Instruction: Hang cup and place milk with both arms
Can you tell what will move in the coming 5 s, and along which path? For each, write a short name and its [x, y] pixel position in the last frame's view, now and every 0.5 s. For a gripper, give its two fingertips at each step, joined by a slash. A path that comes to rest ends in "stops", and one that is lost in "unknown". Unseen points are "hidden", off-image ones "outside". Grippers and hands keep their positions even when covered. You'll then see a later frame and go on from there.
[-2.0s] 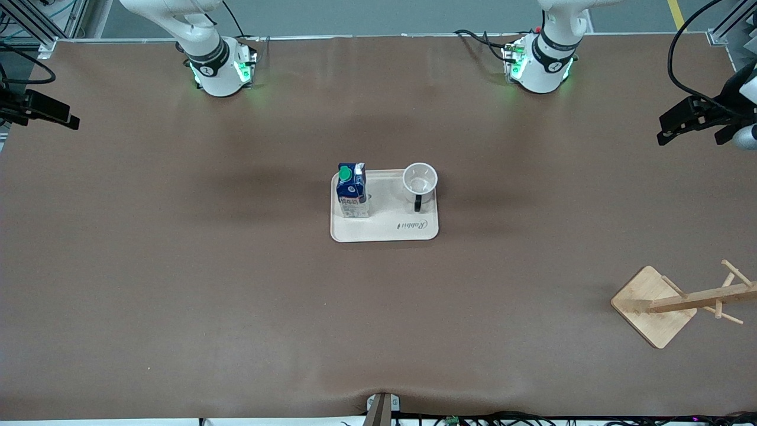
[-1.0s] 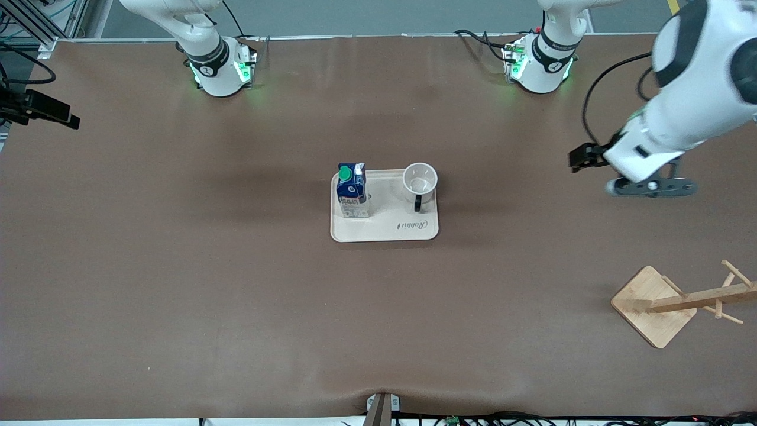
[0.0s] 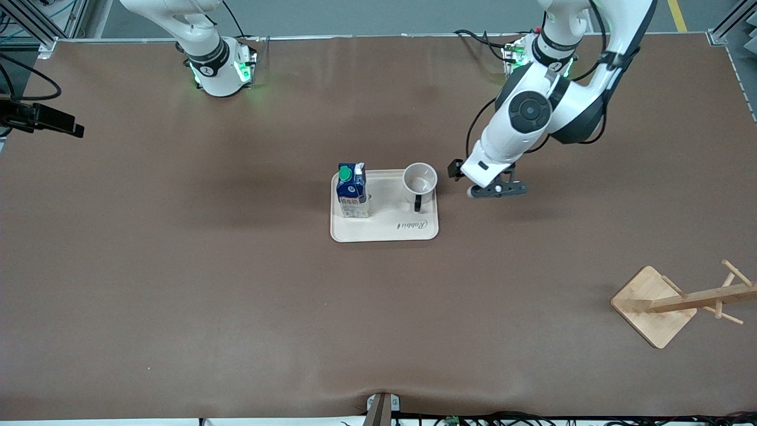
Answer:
white smiley mug: [420, 183] [420, 183] [420, 183] [416, 188] [422, 196] [482, 207] [550, 219] [614, 230] [659, 233] [703, 236] [713, 239]
robot's left gripper: [456, 179]/[487, 176] [429, 175]/[455, 177] [422, 184]/[442, 184] [425, 190]/[426, 190] [432, 197]/[434, 196] [444, 206]/[446, 206] [542, 226]/[544, 226] [654, 239]/[656, 239] [707, 247]/[709, 248] [729, 248]/[731, 249] [737, 251]/[740, 252]
robot's right gripper: [35, 128]/[81, 132] [51, 137]/[96, 141] [62, 146]/[106, 151] [76, 143]/[120, 147] [112, 156]/[149, 161] [174, 161]/[209, 174] [263, 169]/[297, 183] [309, 171]/[343, 181] [329, 171]/[364, 175] stops

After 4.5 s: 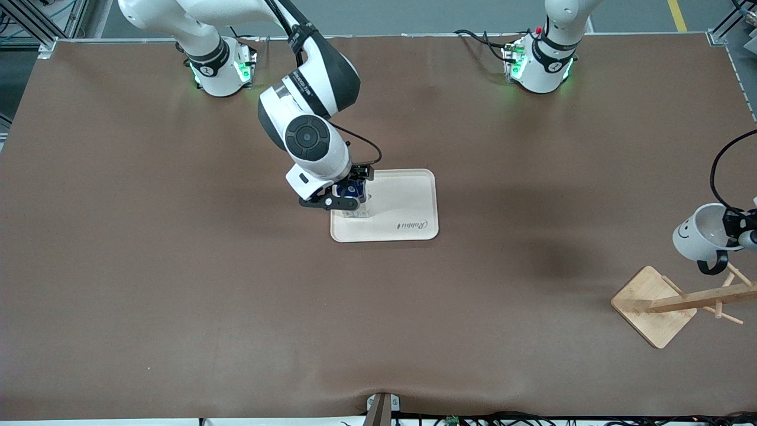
blue and white milk carton: [352, 191] [352, 191] [352, 192] [320, 187] [258, 183] [190, 188] [158, 195] [164, 199] stops
white smiley mug: [703, 235] [713, 239] [721, 247] [712, 269] [706, 280] [709, 275] stops
robot's left gripper: [727, 248]/[730, 249] [737, 251]/[740, 252] [749, 261]/[751, 262] [726, 262]/[751, 271] [718, 252]/outside [703, 234]/[755, 238] [706, 230]/outside [709, 218]/outside [663, 187]/[715, 191] [663, 153]/[714, 152] [663, 148]/[713, 146]
robot's right gripper: [327, 175]/[362, 178] [331, 174]/[366, 176] [341, 179]/[364, 179] [318, 174]/[338, 176] [233, 172]/[253, 175] [156, 180]/[174, 183] [135, 187]/[151, 188] [139, 191]/[155, 191] [130, 186]/[161, 186] [128, 184]/[159, 184] [121, 185]/[153, 185]

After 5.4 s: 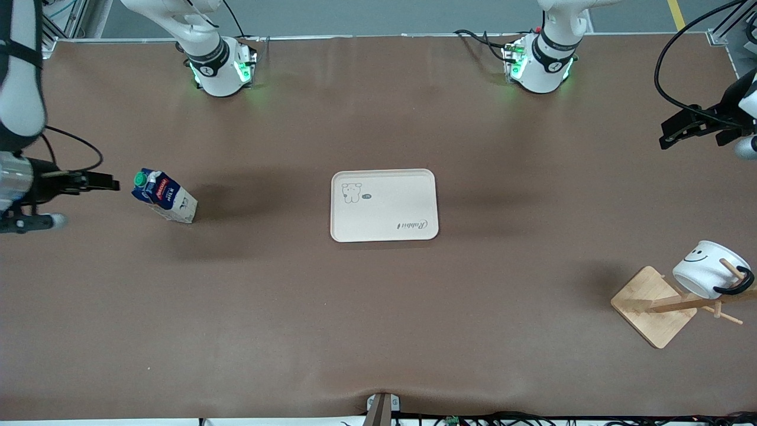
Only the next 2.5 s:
robot's left gripper: [662, 149]/[713, 146] [655, 147]/[705, 145] [651, 145]/[701, 144] [645, 145]/[694, 144] stops
robot's right gripper: [80, 190]/[117, 186] [38, 160]/[80, 161] [15, 149]/[57, 150] outside/[44, 112] outside/[44, 103] outside/[47, 109]

